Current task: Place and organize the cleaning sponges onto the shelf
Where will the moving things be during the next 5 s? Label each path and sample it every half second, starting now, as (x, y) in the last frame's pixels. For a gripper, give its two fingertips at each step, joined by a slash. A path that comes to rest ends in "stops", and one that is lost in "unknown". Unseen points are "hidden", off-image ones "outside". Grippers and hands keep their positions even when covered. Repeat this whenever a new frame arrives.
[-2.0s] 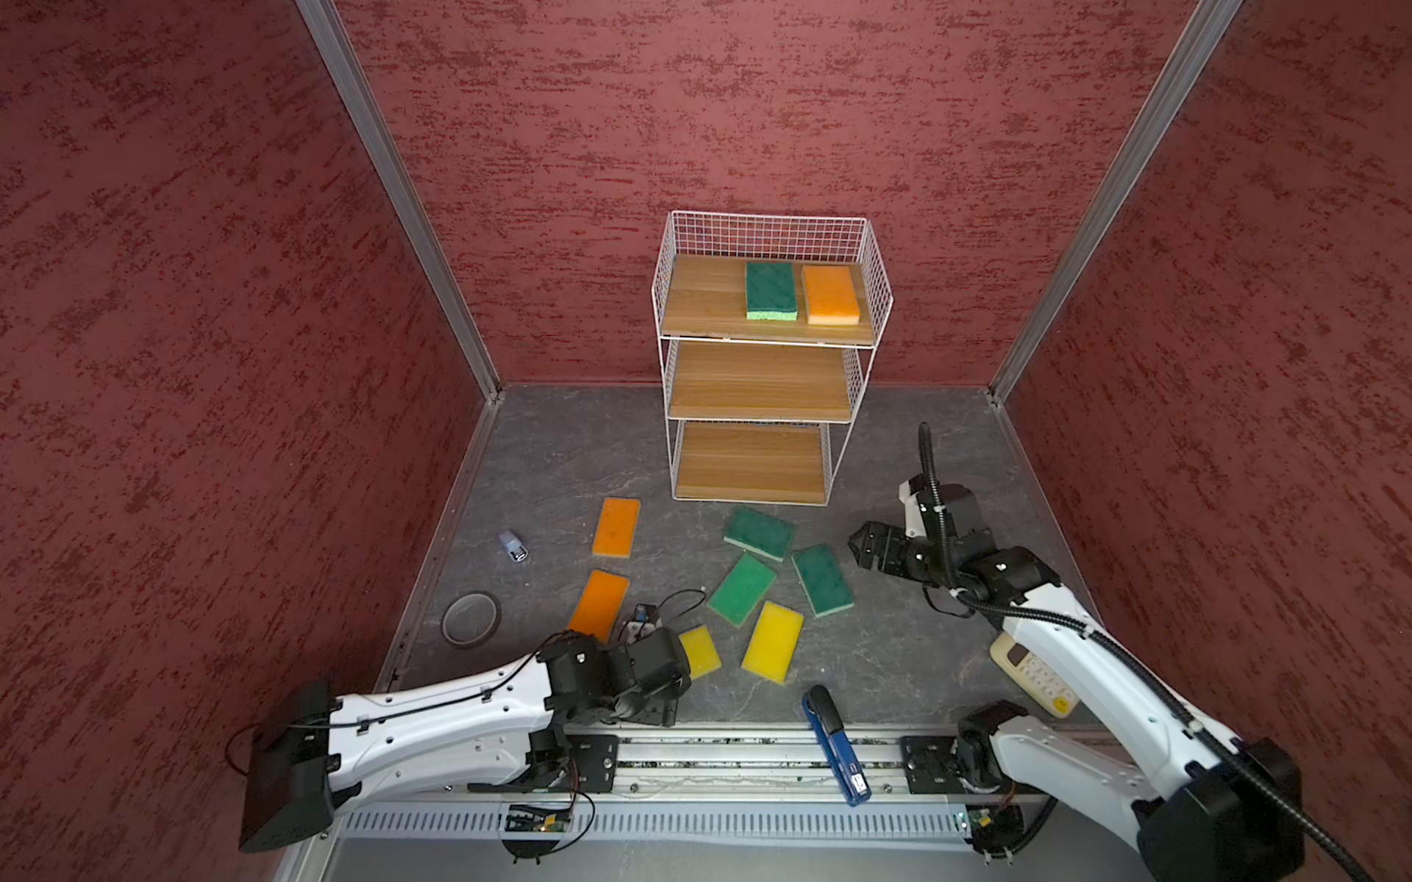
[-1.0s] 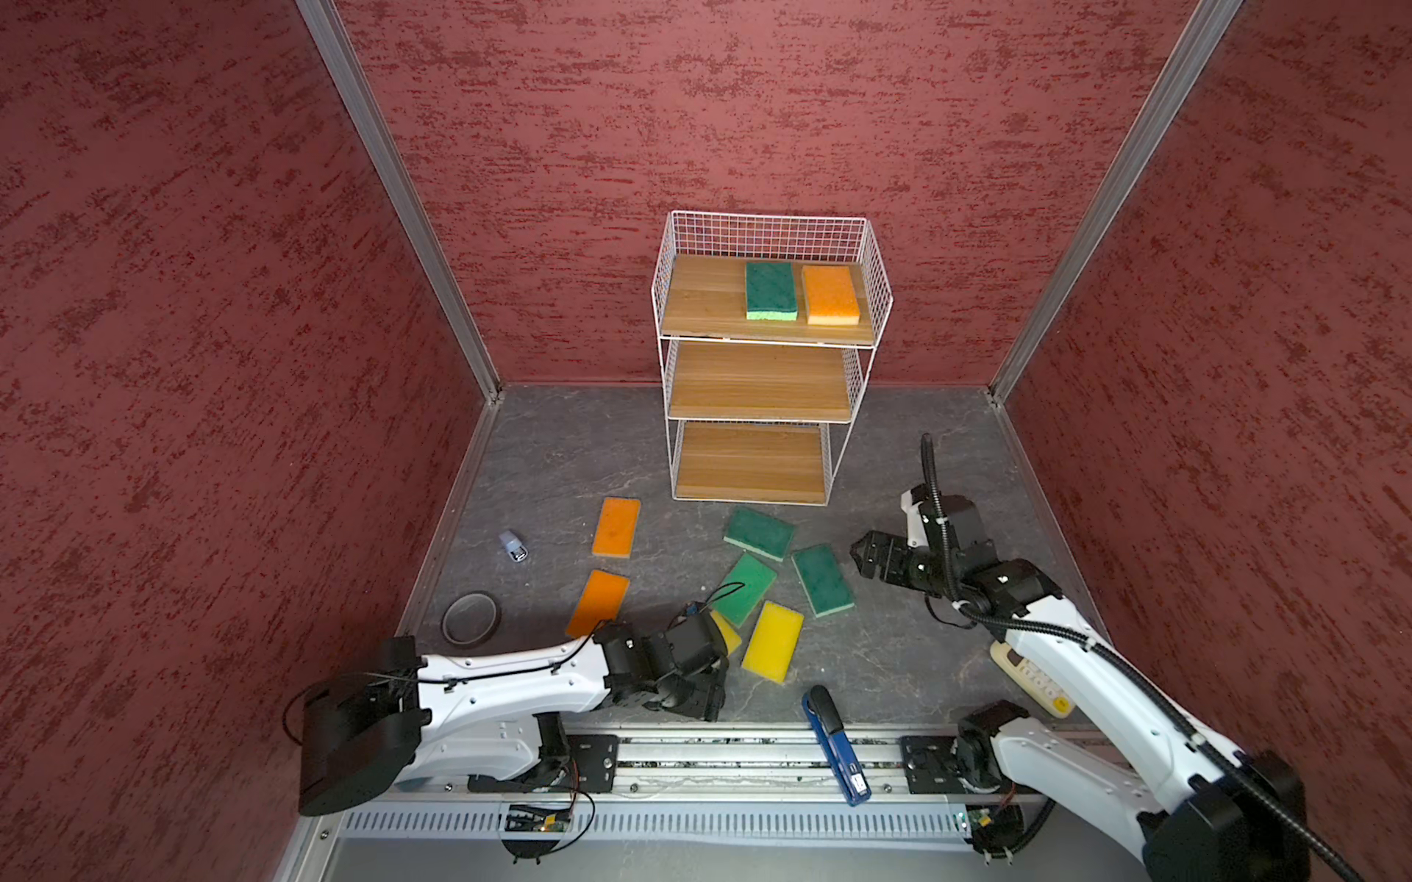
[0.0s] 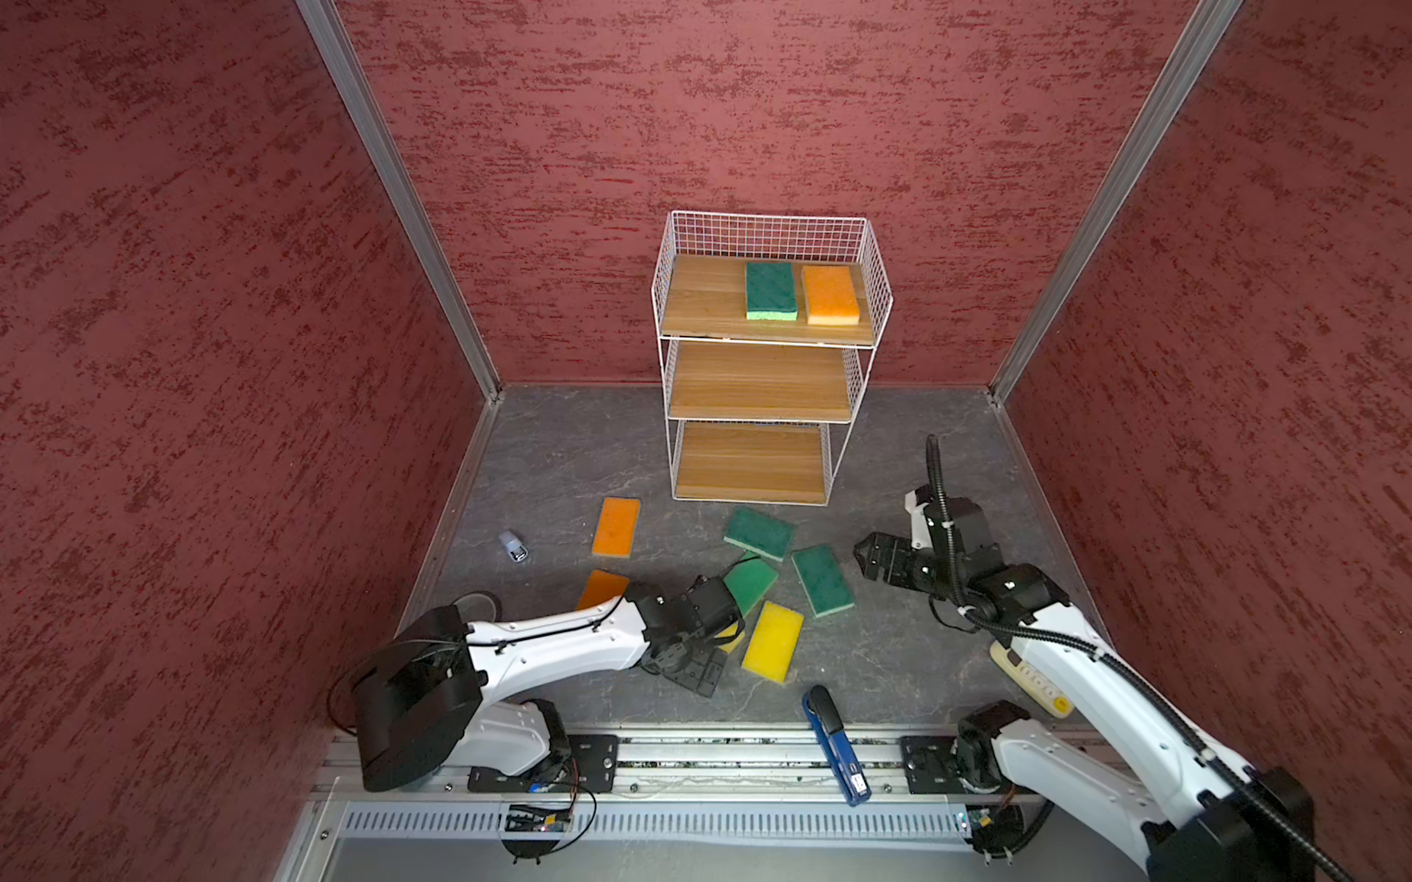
yellow sponge: (715, 633) hidden hidden hidden hidden hidden hidden hidden (724, 377) (713, 311) (708, 284)
robot's left gripper: (655, 651)/(707, 677) (669, 663)/(716, 692) (673, 667)/(719, 693) (682, 663)/(725, 683) (677, 666)/(714, 681) (661, 659)/(692, 667) (660, 611)/(695, 617) (681, 509)/(719, 512) (689, 422)/(730, 426) (678, 358)/(718, 361) (679, 328)/(718, 327)

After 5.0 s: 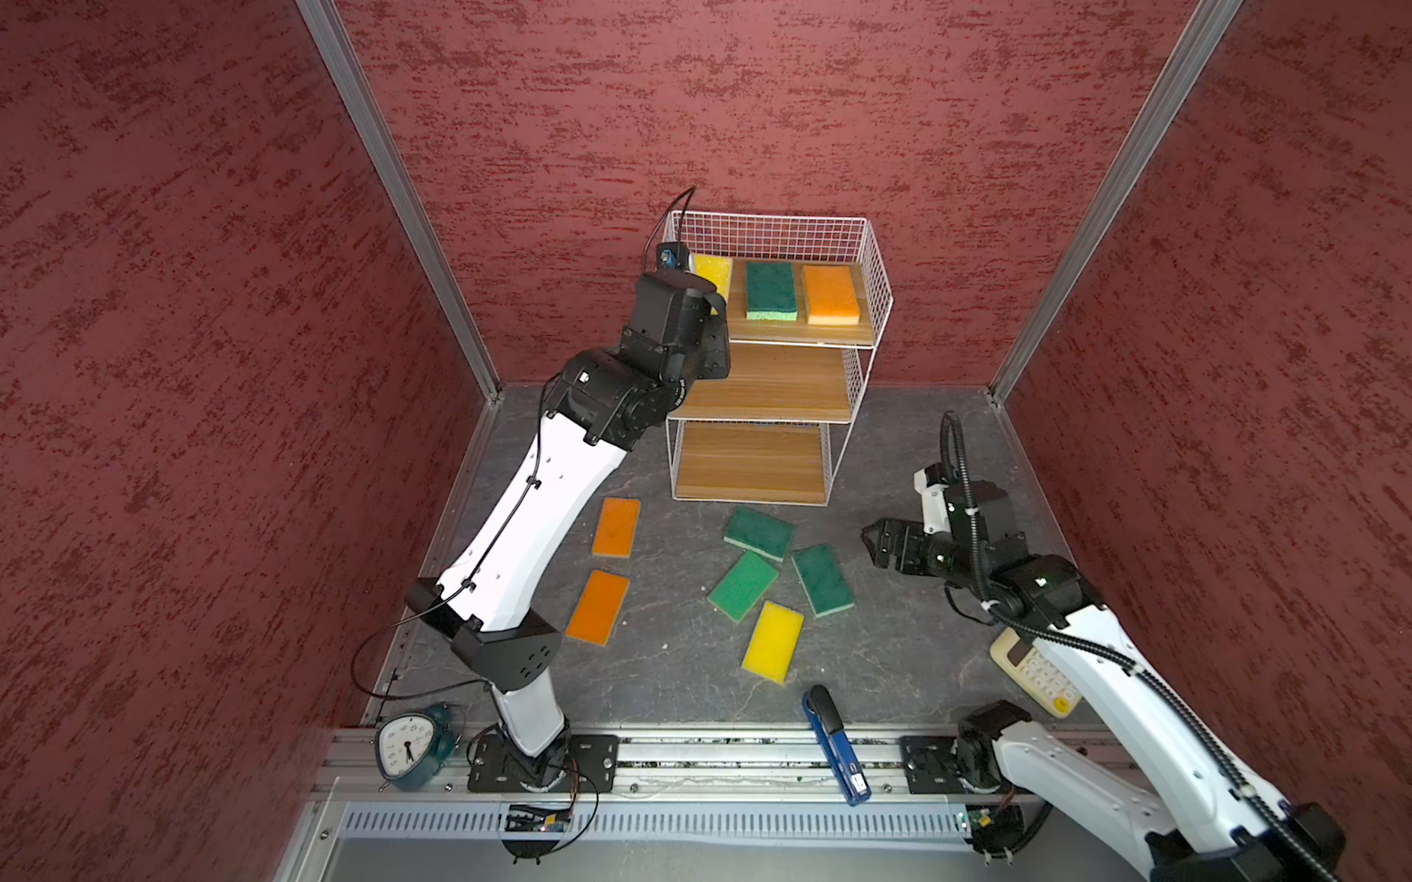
robot's left gripper: (679, 328)/(718, 327) (690, 306)/(728, 302) stops

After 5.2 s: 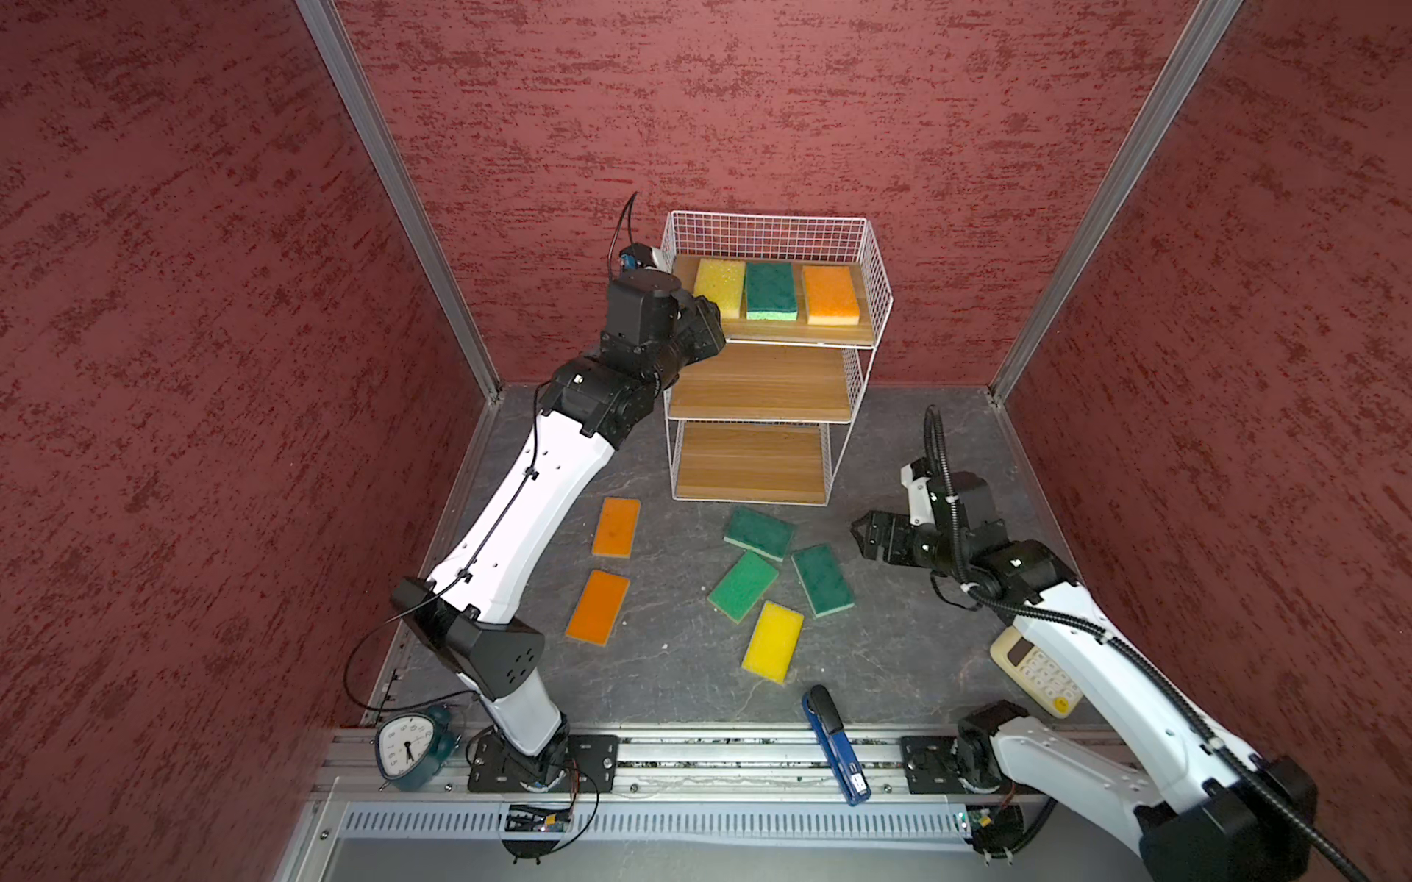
robot's left gripper: (684, 319)/(715, 307) (683, 313)/(706, 304) (712, 323)/(718, 321) (724, 318)/(726, 317) (733, 314)/(734, 314) (734, 312)/(735, 312) (721, 315)/(729, 312) (697, 285)/(714, 282) (625, 343)/(647, 337) (566, 406)/(585, 397) (547, 415)/(562, 403)
robot's right gripper: (853, 527)/(903, 533) (853, 529)/(902, 535) (853, 530)/(903, 535) (853, 530)/(903, 535) (852, 533)/(902, 537) (852, 533)/(901, 538) (851, 534)/(901, 538) (852, 530)/(899, 532) (819, 445)/(864, 438) (738, 316)/(772, 310) (699, 310)/(733, 303)

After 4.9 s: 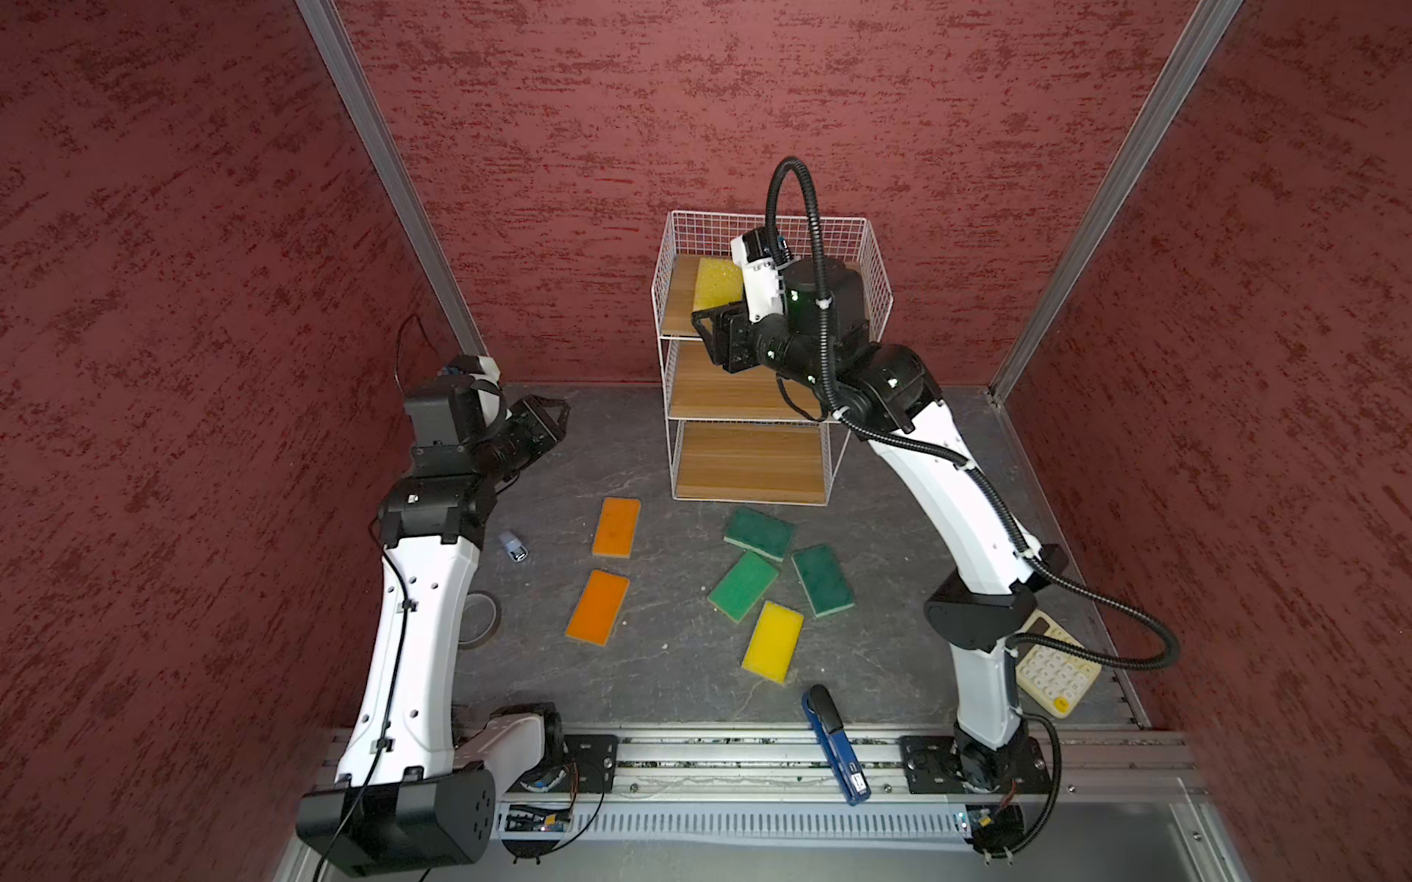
robot's left gripper: (551, 417)/(567, 405) (543, 412)/(557, 400) (542, 412)/(555, 400) (540, 410)/(553, 398) (539, 413)/(553, 400) (540, 413)/(554, 400) (544, 407)/(558, 394) (596, 389)/(614, 381) (646, 395)/(678, 397) (655, 388)/(689, 391) (655, 382)/(688, 384)
robot's right gripper: (701, 313)/(735, 305) (706, 296)/(743, 289) (707, 302)/(745, 294) (703, 302)/(740, 295) (701, 303)/(736, 295) (690, 311)/(724, 300) (691, 306)/(728, 293) (717, 280)/(754, 268) (760, 299)/(799, 290) (865, 389)/(917, 385) (861, 426)/(908, 425)

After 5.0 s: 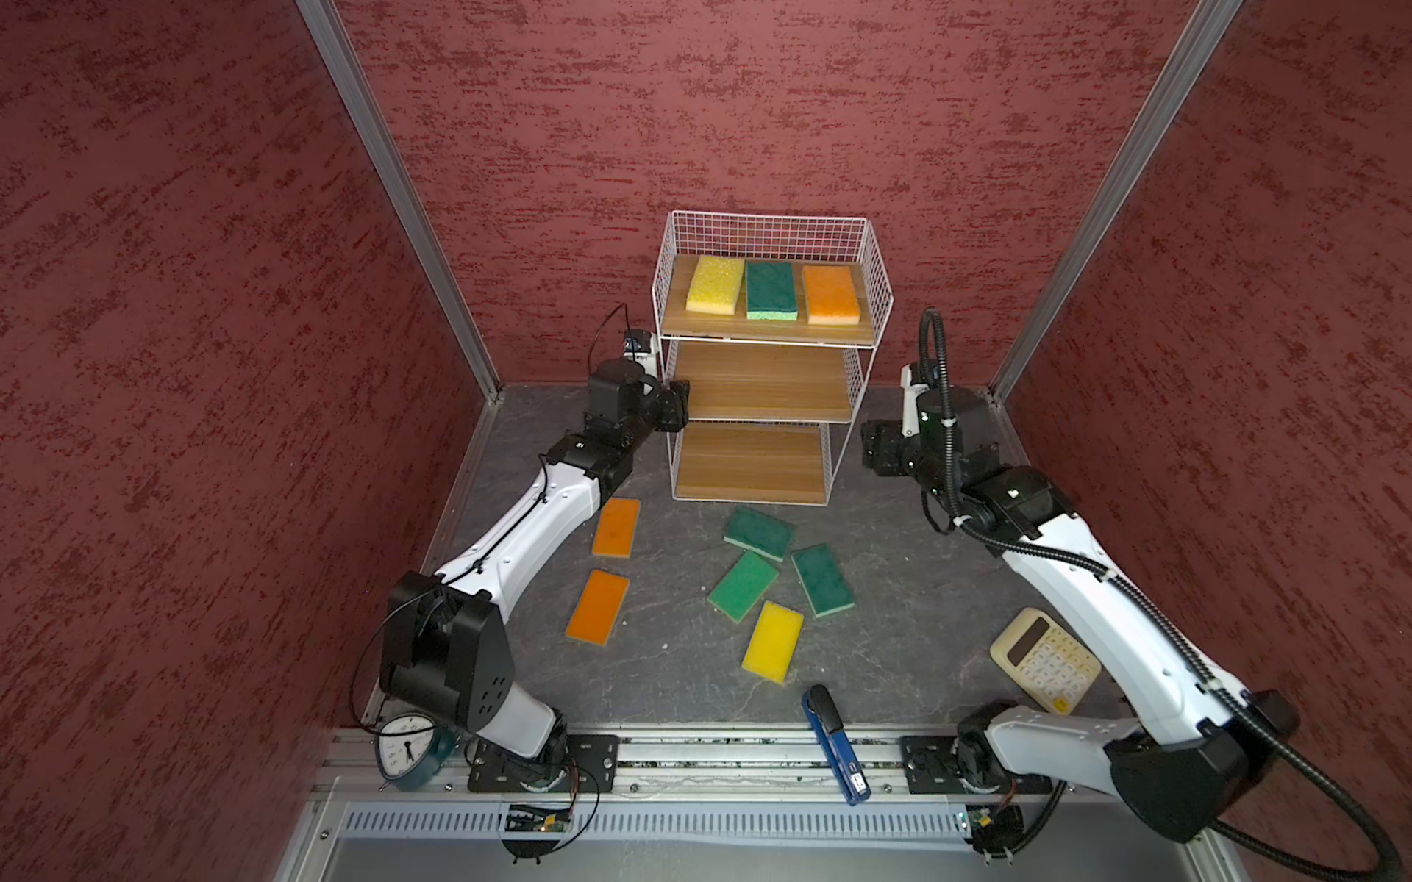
robot's left gripper: (655, 382)/(688, 384) (656, 382)/(683, 383) (666, 378)/(675, 378) (666, 388)/(676, 388) (668, 403)/(677, 403) (663, 408)/(677, 408) (650, 398)/(674, 398) (624, 420)/(655, 419) (588, 436)/(618, 432) stops
robot's right gripper: (862, 428)/(909, 427) (847, 405)/(883, 404) (854, 392)/(866, 391) (860, 398)/(866, 398) (864, 406)/(876, 406) (880, 410)/(913, 409) (879, 359)/(920, 356) (732, 320)/(763, 312) (698, 290)/(729, 283) (684, 303)/(715, 296) (689, 305)/(723, 298)

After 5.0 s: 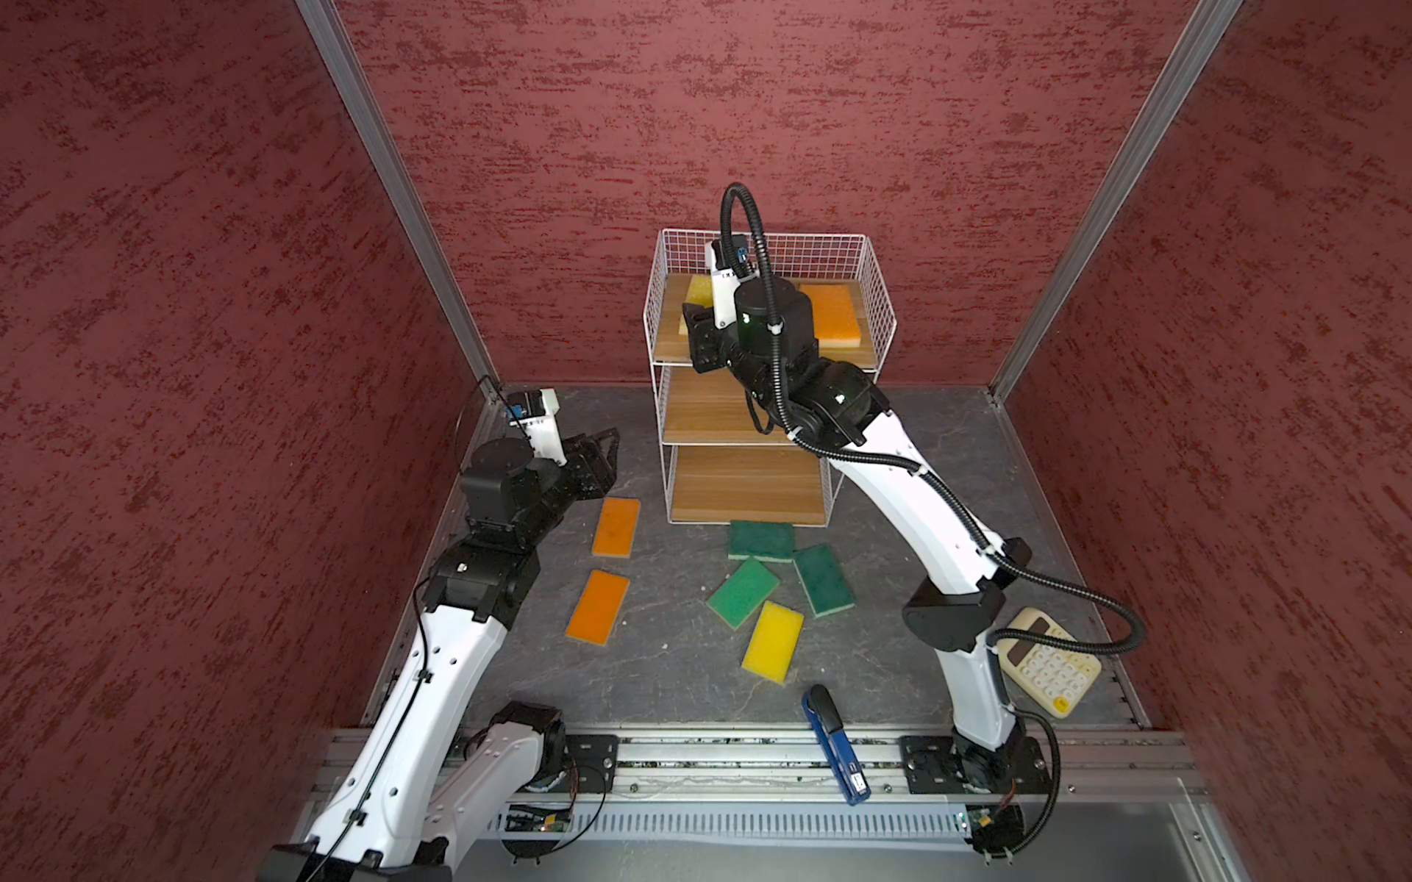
robot's left gripper: (587, 436)/(616, 432) (588, 437)/(617, 433) (589, 437)/(617, 433) (592, 436)/(617, 432) (595, 436)/(619, 432) (597, 435)/(620, 431) (602, 435)/(624, 431) (606, 418)/(631, 417) (659, 367)/(693, 377) (713, 310)/(750, 322) (702, 311)/(742, 326)
robot's right gripper: (689, 305)/(723, 298) (689, 313)/(720, 305) (689, 317)/(716, 308) (687, 322)/(712, 310) (691, 321)/(711, 311) (692, 323)/(708, 313) (685, 327)/(712, 310) (685, 319)/(723, 294) (768, 337)/(811, 317) (876, 388)/(919, 378) (876, 422)/(915, 413)

